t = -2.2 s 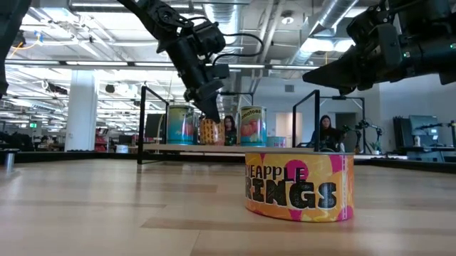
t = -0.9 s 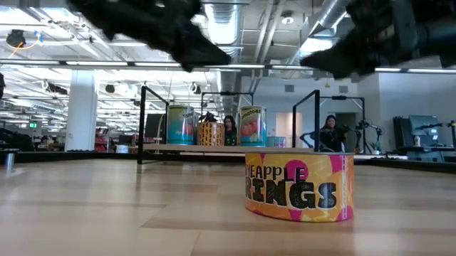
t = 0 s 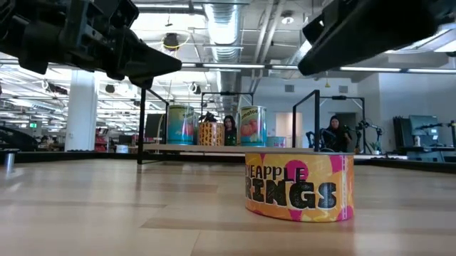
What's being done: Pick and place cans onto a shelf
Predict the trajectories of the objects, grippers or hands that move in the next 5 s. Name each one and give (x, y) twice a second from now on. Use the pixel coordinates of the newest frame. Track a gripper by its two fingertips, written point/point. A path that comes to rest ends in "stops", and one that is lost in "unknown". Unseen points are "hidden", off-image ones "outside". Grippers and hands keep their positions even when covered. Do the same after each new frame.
pineapple rings can: (299, 186) (299, 186) (296, 130) (288, 104) (280, 122) (281, 133) (281, 140) stops
robot's left gripper: (179, 65)/(179, 65) (179, 67)/(179, 67) (180, 73)/(180, 73) (181, 79)/(181, 79) (181, 80)/(181, 80) (181, 79)/(181, 79) (181, 79)/(181, 79) (181, 79)/(181, 79) (181, 79)/(181, 79) (179, 79)/(179, 78) (167, 51)/(167, 51)
robot's right gripper: (314, 68)/(304, 72) (359, 158)/(316, 151) (314, 167)/(312, 167) (275, 88)/(275, 88) (271, 115)/(271, 115) (270, 137)/(270, 136) (269, 132)/(272, 131) (278, 137)/(278, 136) (277, 143)/(277, 142) (264, 130)/(264, 130) (272, 86)/(272, 86)

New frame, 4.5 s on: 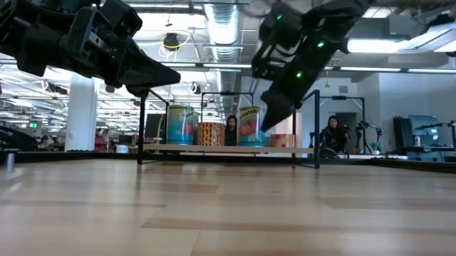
robot's left gripper: (179, 79)/(179, 78) (167, 51)/(167, 51) (166, 53)/(166, 53) (163, 62)/(163, 61) (137, 65)/(137, 65) (119, 55)/(119, 55) (120, 61)/(120, 61) stops
robot's right gripper: (264, 130)/(264, 130) (272, 86)/(272, 86) (327, 69)/(326, 69) (347, 66)/(346, 66) (357, 58)/(356, 58) (356, 62)/(356, 62) (349, 77)/(349, 78) (348, 82)/(347, 82) stops

